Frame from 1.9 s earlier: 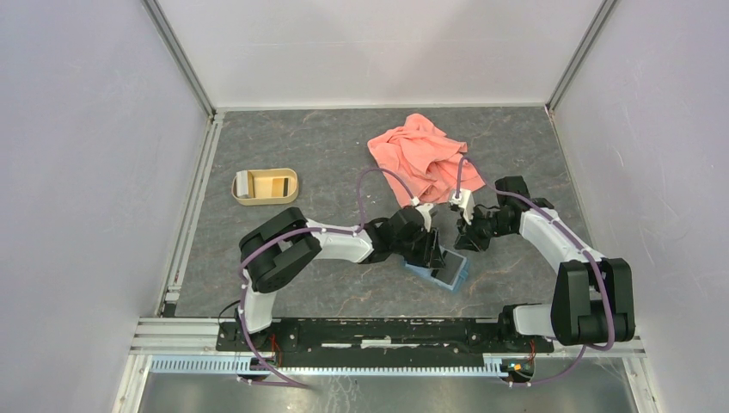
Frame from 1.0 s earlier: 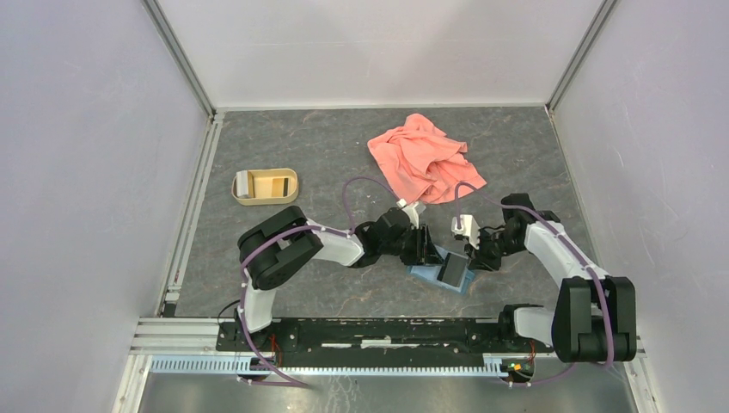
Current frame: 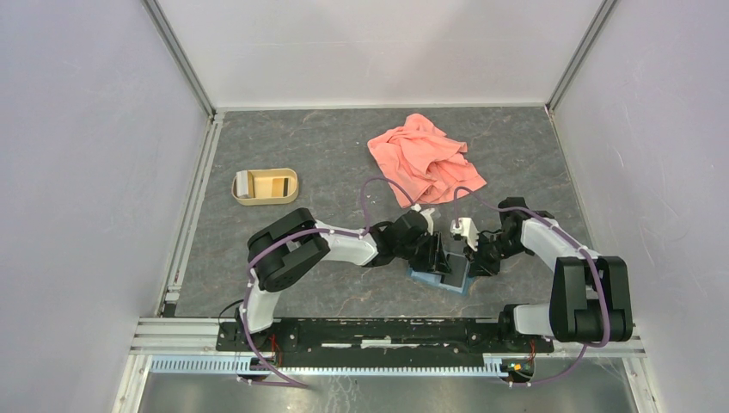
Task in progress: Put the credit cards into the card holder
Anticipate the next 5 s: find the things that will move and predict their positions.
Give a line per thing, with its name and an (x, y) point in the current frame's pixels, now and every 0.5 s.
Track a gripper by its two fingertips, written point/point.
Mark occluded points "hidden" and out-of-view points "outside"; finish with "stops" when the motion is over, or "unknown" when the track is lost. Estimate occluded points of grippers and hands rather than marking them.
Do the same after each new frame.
blue card holder: (441, 269) (442, 269) (440, 256) (438, 247) stops
black card: (454, 270) (457, 270) (453, 256) (450, 248) stops
robot's left gripper: (444, 273)/(451, 273) (445, 271)/(452, 270) (439, 246)/(445, 245) (435, 219)/(443, 220) (321, 169)/(351, 171) (245, 168)/(276, 165) (227, 183)/(255, 180) (224, 184)/(248, 180) (229, 183)/(247, 181) (230, 182)/(244, 180) (235, 180)/(241, 179)
robot's right gripper: (467, 274)/(468, 272) (469, 273)/(469, 269) (476, 234)/(479, 227) (462, 198)/(477, 169) (448, 224)/(459, 197) stops

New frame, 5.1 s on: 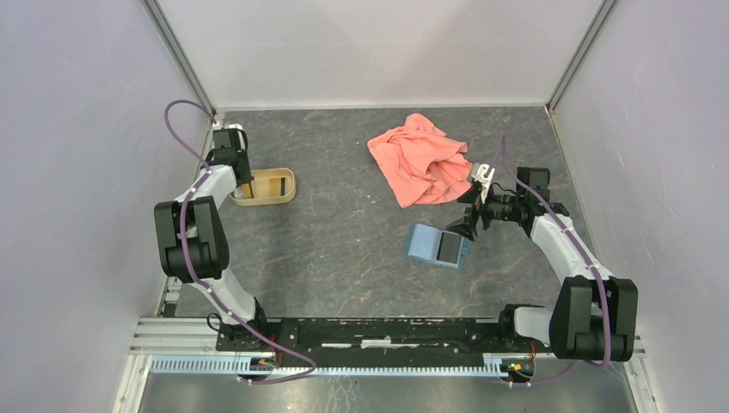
gold card with black stripe: (249, 185) (249, 184) (262, 180) (329, 182) (398, 202) (417, 208) (427, 210) (436, 222) (446, 247) (449, 246) (450, 243)
robot's left gripper: (237, 179)/(241, 179) (244, 178)/(244, 178) (253, 166)/(253, 166) (330, 185)/(330, 185) (395, 196)/(395, 196) (412, 200)/(412, 200) (419, 203)/(420, 203) (362, 170)/(380, 179) (388, 231)/(405, 238) (396, 235)/(415, 240) (401, 238)/(415, 241)
robot's right gripper: (447, 226)/(457, 200) (447, 226)/(458, 200) (448, 227)/(458, 201) (441, 229)/(447, 203) (428, 228)/(433, 207) (427, 219)/(432, 204) (429, 210)/(429, 210) (437, 217)/(437, 217) (448, 251)/(448, 251) (453, 245)/(453, 245) (453, 242)/(453, 242)

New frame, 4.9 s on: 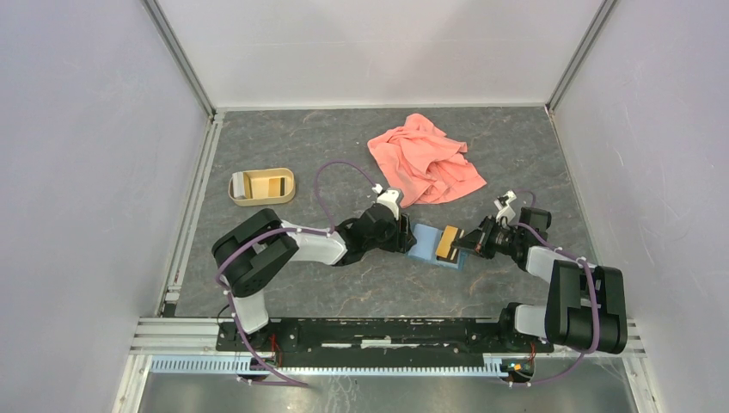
robot's left gripper: (401, 237)/(415, 240) (406, 244)/(416, 246) (411, 250)/(419, 251) (413, 251)/(421, 252) (414, 251)/(422, 251) (415, 250)/(422, 251) (416, 250)/(424, 251) stops
robot's right gripper: (453, 242)/(453, 242) (454, 243)/(454, 243) (453, 243)/(453, 243) (453, 249)/(453, 249) (452, 249)/(452, 249) (450, 248)/(450, 248) (446, 247)/(446, 247) (443, 245)/(446, 247) (444, 245)/(450, 247) (436, 243)/(444, 243) (437, 243)/(450, 238)

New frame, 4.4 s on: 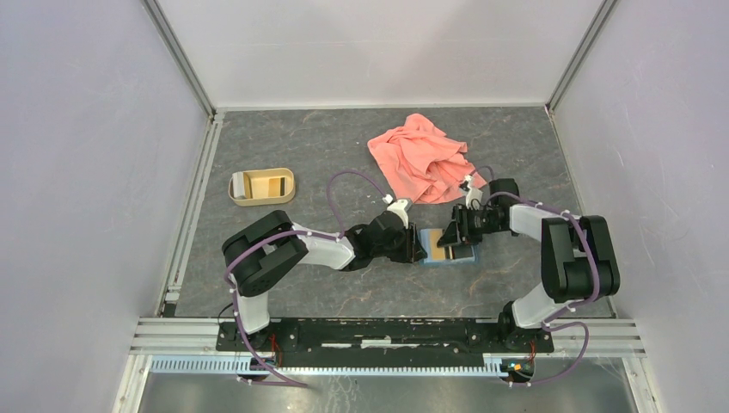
robot's left gripper: (419, 254)/(426, 255) (418, 256)/(425, 257) (416, 256)/(423, 257) (416, 257)/(423, 257) (414, 257)/(421, 257) (415, 257)/(420, 257) (426, 255)/(429, 255) (418, 239)/(421, 239) (408, 223)/(414, 223) (398, 228)/(415, 231) (425, 241)/(434, 241)
robot's right gripper: (438, 244)/(445, 244) (435, 244)/(447, 240) (440, 245)/(453, 236) (442, 246)/(456, 231) (444, 239)/(457, 224) (457, 226)/(457, 226) (451, 235)/(451, 235) (447, 233)/(449, 230) (452, 234)/(454, 232) (453, 244)/(454, 243) (453, 244)/(453, 243)

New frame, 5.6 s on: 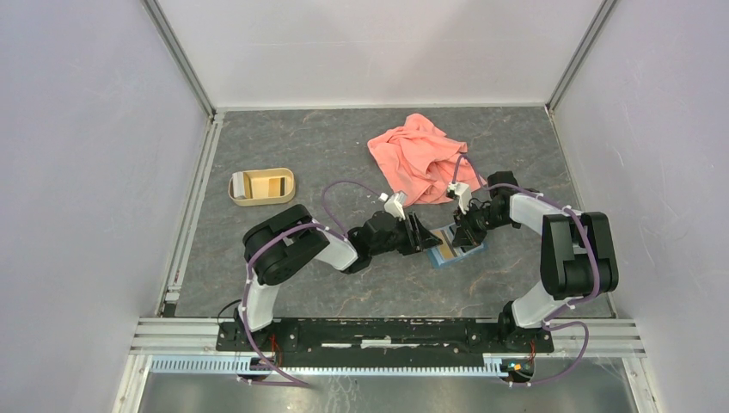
blue card holder: (454, 244) (455, 244) (457, 241) (457, 238) (466, 238) (468, 238) (467, 235) (467, 235) (438, 236) (427, 237) (426, 237)
gold card with black stripe: (447, 244) (447, 244) (448, 241) (453, 236) (466, 235) (476, 238) (479, 236) (480, 236) (450, 236) (438, 237) (437, 237)
robot's left gripper: (433, 243)/(441, 241) (436, 242)/(443, 240) (442, 238)/(442, 238) (450, 230)/(452, 229) (470, 229)/(476, 228) (480, 224)/(487, 223) (433, 197)/(443, 200) (333, 191)/(359, 195) (315, 193)/(342, 195) (275, 171)/(305, 166) (224, 173)/(254, 169)
robot's right gripper: (453, 244)/(453, 243) (453, 244)/(454, 243) (462, 232)/(466, 227) (476, 226)/(482, 221) (485, 225)/(491, 221) (491, 221)/(497, 217) (487, 225)/(493, 220) (499, 231)/(506, 226) (466, 230)/(471, 224) (457, 187)/(466, 172) (445, 214)/(451, 199)

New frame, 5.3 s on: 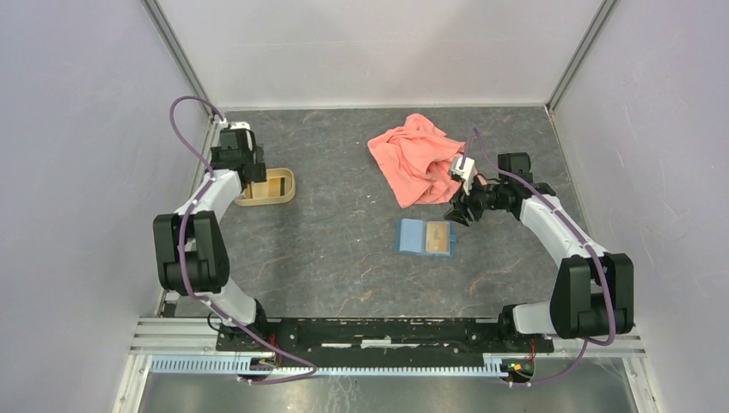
gold card with black stripe: hidden hidden (249, 186) (248, 186) (246, 187) (245, 187) (244, 186) (246, 184) (314, 176) (365, 192) (400, 218)
robot's left gripper: (227, 178)/(254, 176) (231, 187)/(253, 185) (226, 187)/(247, 185) (229, 187)/(242, 186) (231, 185)/(239, 184) (235, 183)/(235, 183) (239, 182)/(239, 182) (246, 174)/(246, 174) (292, 156)/(292, 156) (399, 205)/(399, 205) (412, 223)/(412, 223)
robot's right gripper: (444, 216)/(450, 202) (444, 218)/(449, 205) (444, 219)/(449, 206) (444, 221)/(449, 207) (445, 221)/(449, 207) (445, 221)/(449, 207) (445, 221)/(449, 207) (445, 221)/(450, 208) (446, 221)/(451, 207) (446, 229)/(448, 223) (445, 236)/(445, 234)

